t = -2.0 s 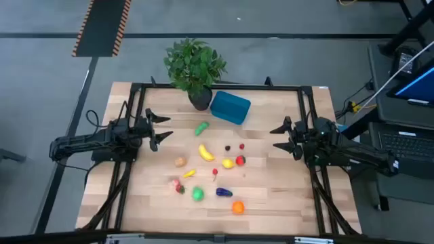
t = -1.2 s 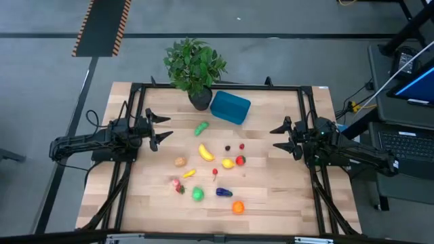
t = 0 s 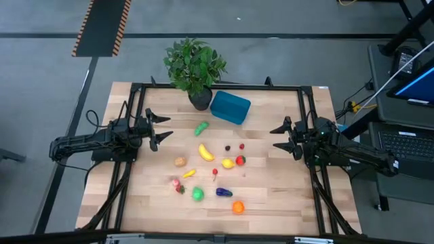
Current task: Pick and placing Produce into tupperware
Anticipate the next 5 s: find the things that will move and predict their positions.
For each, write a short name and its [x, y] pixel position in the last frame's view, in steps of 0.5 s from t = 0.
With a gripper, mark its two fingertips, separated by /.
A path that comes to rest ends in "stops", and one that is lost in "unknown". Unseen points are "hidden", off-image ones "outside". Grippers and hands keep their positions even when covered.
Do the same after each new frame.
robot's left gripper: [171, 120]/[173, 132] [171, 120]/[173, 132] [171, 120]/[173, 132] [171, 120]/[173, 132] [171, 120]/[173, 132] [171, 120]/[173, 132] [171, 120]/[173, 132] [171, 119]/[172, 131] [180, 126]/[180, 138] [194, 132]/[194, 144] [194, 134]/[195, 146]
robot's right gripper: [273, 145]/[270, 133] [273, 145]/[270, 133] [273, 145]/[270, 133] [273, 145]/[270, 133] [273, 145]/[270, 133] [273, 143]/[270, 130] [273, 141]/[271, 129] [273, 139]/[271, 127] [271, 138]/[270, 126] [267, 141]/[265, 128] [256, 147]/[254, 134]

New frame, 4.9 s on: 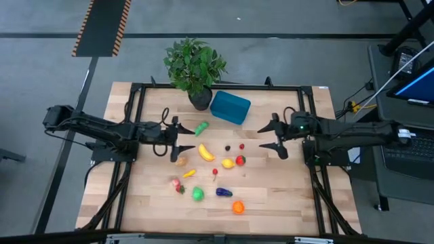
small red raspberry: [242, 146] [242, 146] [242, 146] [242, 146] [242, 146] [242, 146] [242, 146] [242, 146] hidden hidden [250, 125]
robot's right gripper: [259, 146]/[257, 133] [248, 145]/[248, 132] [246, 147]/[246, 137] [244, 148]/[244, 139] [242, 150]/[243, 141] [241, 152]/[241, 143] [241, 150]/[241, 145] [240, 150]/[240, 145] [237, 143]/[238, 138] [236, 138]/[236, 134] [246, 129]/[246, 124]

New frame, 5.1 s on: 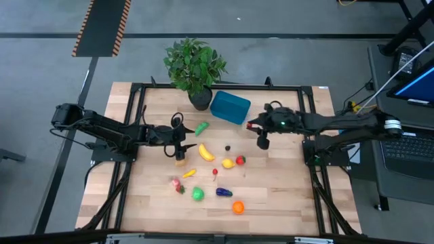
small red raspberry: [250, 125] [255, 128] [256, 121] [250, 108] [244, 105] [241, 99] [242, 94] [244, 96] [241, 101] hidden hidden
robot's left gripper: [195, 133]/[197, 144] [197, 132]/[199, 143] [197, 128]/[200, 140] [196, 123]/[199, 134] stops
robot's right gripper: [247, 128]/[248, 124] [252, 131]/[252, 126] [254, 123]/[254, 119] [246, 110]/[248, 106] [243, 104]/[245, 101] [239, 101]/[240, 97] [241, 98]/[241, 94] [243, 99]/[243, 95] [241, 106]/[241, 102] [241, 108]/[242, 105] [242, 110]/[242, 106]

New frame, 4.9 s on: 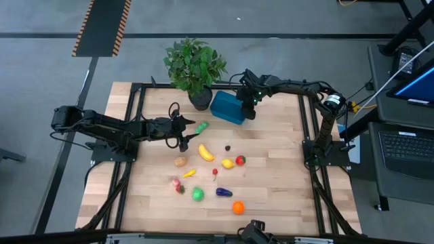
robot's left gripper: [196, 123]/[199, 134] [196, 123]/[199, 134] [196, 122]/[199, 133] [189, 120]/[192, 131] [184, 129]/[187, 140] stops
robot's right gripper: [241, 110]/[242, 107] [241, 111]/[242, 106] [242, 112]/[243, 107] [252, 115]/[253, 109] [258, 130]/[257, 124] [256, 134]/[255, 128] [254, 133]/[254, 126] [245, 140]/[245, 128] [245, 156]/[244, 144] [242, 164]/[239, 152] [243, 166]/[241, 154]

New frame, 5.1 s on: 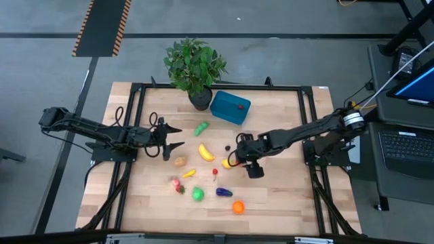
red toy strawberry: [241, 161] hidden hidden hidden hidden hidden hidden hidden hidden [258, 141] [259, 137]
robot's right gripper: [243, 167]/[241, 155] [242, 168]/[239, 157] [242, 168]/[239, 157] [241, 169]/[239, 157] [241, 169]/[239, 158] [242, 167]/[240, 159] [244, 164]/[243, 156] [250, 152]/[251, 144] [253, 151]/[255, 143] [254, 147]/[255, 139] [258, 151]/[257, 142]

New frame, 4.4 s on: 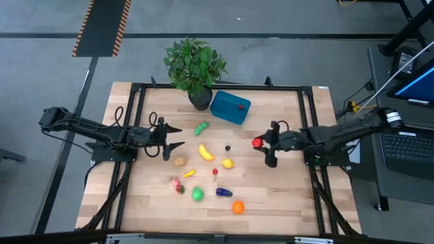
red toy strawberry: [258, 142] [259, 138] [260, 134] [260, 128] [252, 118] [244, 108] [235, 105] [231, 103] stops
robot's left gripper: [183, 131]/[185, 142] [183, 131]/[185, 142] [183, 131]/[185, 142] [182, 128]/[185, 139] [181, 123]/[185, 134] stops
robot's right gripper: [254, 147]/[255, 139] [257, 148]/[256, 140] [257, 148]/[256, 140] [257, 132]/[258, 125] [253, 124]/[256, 117] [239, 112]/[242, 106] [232, 111]/[233, 104] [229, 107]/[230, 101] [230, 109]/[231, 103] stops

